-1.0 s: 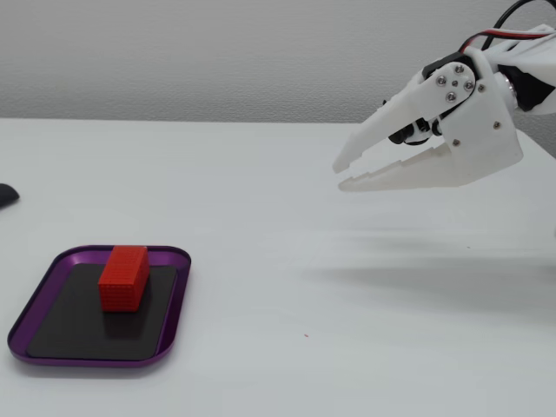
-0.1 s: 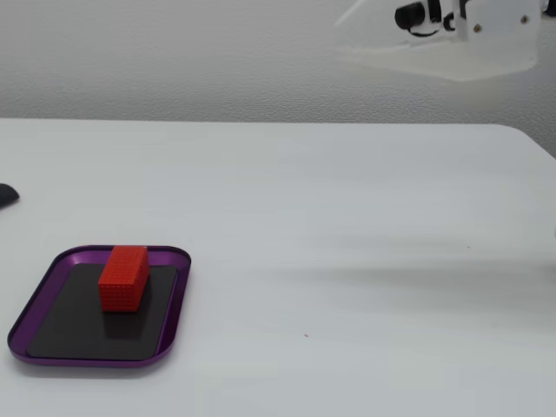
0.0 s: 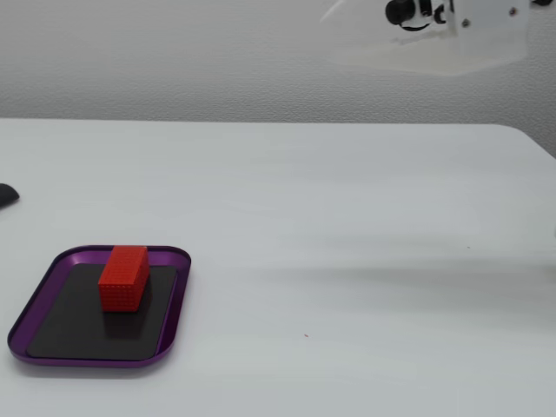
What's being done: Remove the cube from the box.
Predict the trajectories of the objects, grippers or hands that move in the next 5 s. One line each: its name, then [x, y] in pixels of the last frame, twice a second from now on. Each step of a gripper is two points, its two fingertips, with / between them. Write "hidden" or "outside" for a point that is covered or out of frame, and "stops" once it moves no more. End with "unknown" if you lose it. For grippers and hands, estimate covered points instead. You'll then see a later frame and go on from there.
red block: [124, 278] [124, 278] [124, 278] [124, 278] [116, 228] [95, 102] [108, 36] [252, 206] [309, 283] [270, 304] [213, 316]
white robot gripper: [321, 21]/[329, 59] [165, 109]/[228, 156] [96, 258]/[170, 277] [93, 253]/[159, 274] [95, 264]/[161, 284] outside outside [280, 263]/[331, 273] [277, 270]/[328, 279] [270, 271]/[312, 292] [263, 253]/[307, 279]

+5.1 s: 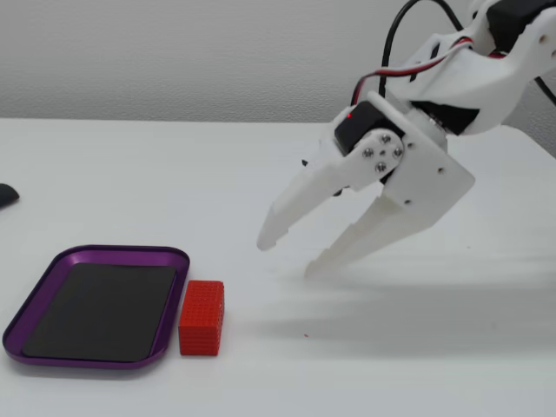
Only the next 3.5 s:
white robot gripper: [261, 248]/[307, 275] [301, 18]/[321, 89] [305, 100]/[324, 153] [319, 143]/[326, 167] [322, 150]/[326, 168] stops

